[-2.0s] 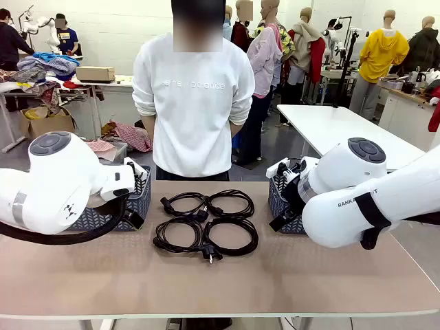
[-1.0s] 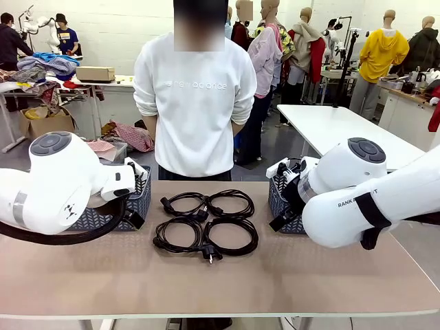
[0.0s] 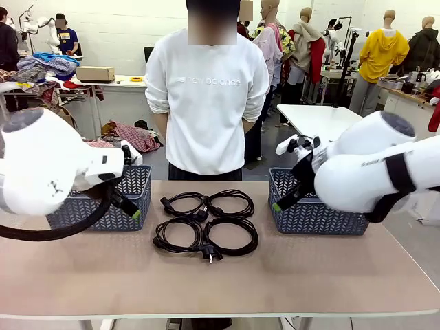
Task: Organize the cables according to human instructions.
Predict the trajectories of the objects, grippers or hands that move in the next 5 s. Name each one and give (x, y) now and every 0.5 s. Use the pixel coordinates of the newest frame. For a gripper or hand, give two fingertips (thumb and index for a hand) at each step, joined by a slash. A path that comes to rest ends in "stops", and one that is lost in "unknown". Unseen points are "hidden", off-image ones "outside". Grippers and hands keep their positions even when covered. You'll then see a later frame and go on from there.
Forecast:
hand on the left: outside outside outside outside outside outside (126, 144)/(126, 151) (127, 155)/(121, 170) (127, 160)/(119, 178) (123, 163)/(116, 182) (120, 165)/(114, 182)
robot's left gripper: (141, 215)/(122, 199) (105, 206)/(94, 190) (93, 188)/(85, 174) (104, 164)/(95, 152) (107, 161)/(97, 150) (108, 161)/(97, 149) (108, 161)/(97, 149) (108, 161)/(97, 149) (108, 161)/(97, 150) (108, 162)/(97, 150) (123, 171)/(118, 156)
robot's right gripper: (301, 189)/(283, 205) (319, 178)/(305, 194) (324, 173)/(313, 187) (329, 161)/(319, 173) (333, 156)/(322, 168) stops

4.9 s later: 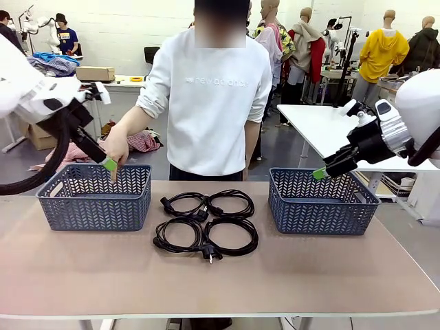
hand on the left: (120, 165)/(113, 182) (120, 164)/(114, 181) (122, 162)/(118, 178) (123, 161)/(118, 178) (123, 160)/(118, 177) (124, 160)/(118, 177) stops
robot's left gripper: (117, 167)/(109, 154) (149, 192)/(151, 173) (171, 223)/(176, 202) (173, 230)/(178, 208) (174, 230)/(179, 209) (178, 246)/(184, 223) (180, 261)/(186, 237) (182, 263)/(187, 240) (186, 261)/(190, 245) (188, 256)/(189, 250) (186, 254)/(187, 250)

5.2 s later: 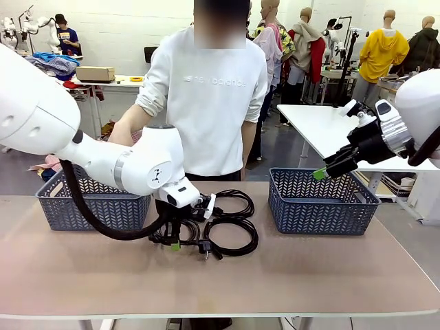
coiled black power cable: (179, 233) (180, 200) (140, 160) (101, 167) (98, 174) (100, 185) (99, 202) (99, 206) stops
robot's left gripper: (184, 249)/(185, 245) (184, 208)/(185, 204) (148, 174)/(149, 170) (109, 179)/(108, 176) (106, 186)/(105, 183) (108, 191)/(107, 184) (111, 190)/(106, 174) (115, 190)/(108, 172) (115, 189)/(108, 171) (116, 189)/(108, 172) (142, 182)/(135, 165)

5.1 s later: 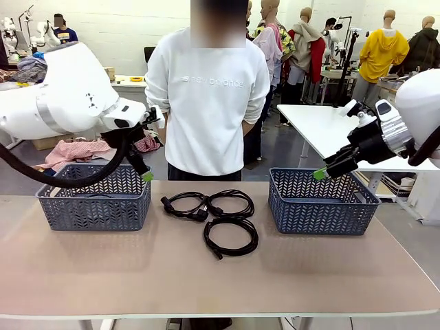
hand on the left: outside outside outside (165, 174)/(160, 179) (150, 167)/(143, 177) (124, 157)/(115, 173) (123, 155)/(114, 172) (114, 156)/(104, 171) (110, 158)/(100, 170) (110, 158)/(104, 172) (112, 158)/(106, 173)
robot's left gripper: (151, 179)/(143, 162) (167, 185)/(159, 169) (165, 191)/(158, 173) (166, 190)/(159, 173) (166, 190)/(159, 173) (166, 190)/(159, 173) (166, 190)/(159, 173) (167, 192)/(162, 173) (181, 194)/(185, 176) (180, 199)/(186, 183) (181, 199)/(188, 183)

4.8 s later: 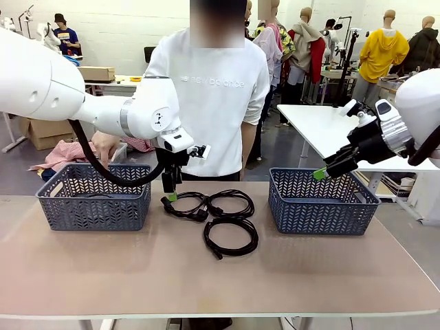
coiled black power cable: (185, 206) (185, 206) (185, 206) (185, 206) (185, 206) (185, 206) (185, 206) (183, 201) (182, 184) (171, 158) (130, 162)
hand on the left: (111, 158)/(105, 173) (113, 159)/(108, 175) (115, 160)/(109, 176) (117, 162)/(110, 176) (119, 163)/(110, 177) (119, 163)/(111, 177) (119, 162)/(112, 177) (122, 159)/(115, 174) (130, 146)/(124, 159) outside outside
robot's left gripper: (181, 199)/(187, 183) (181, 202)/(188, 186) (180, 212)/(188, 197) (181, 217)/(188, 202) (183, 221)/(189, 206) (184, 222)/(189, 212) (186, 219)/(187, 215) (186, 214)/(187, 213) (187, 194)/(188, 191) (172, 161)/(173, 158) (131, 169)/(131, 166)

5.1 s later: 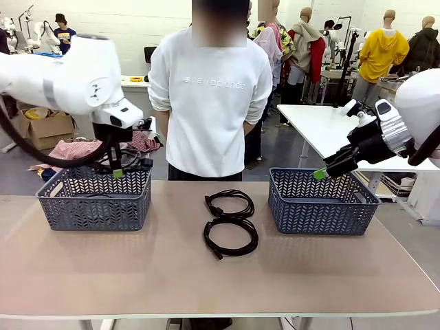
coiled black power cable: (122, 162) (115, 166) (108, 170) (108, 185) (111, 198) stops
robot's left gripper: (126, 174)/(126, 171) (109, 182)/(109, 179) (110, 186)/(110, 183) (112, 187)/(111, 181) (111, 187)/(108, 173) (112, 188)/(109, 172) (114, 188)/(110, 171) (115, 188)/(111, 171) (149, 181)/(143, 164) (168, 186)/(160, 170) (171, 193)/(163, 175)

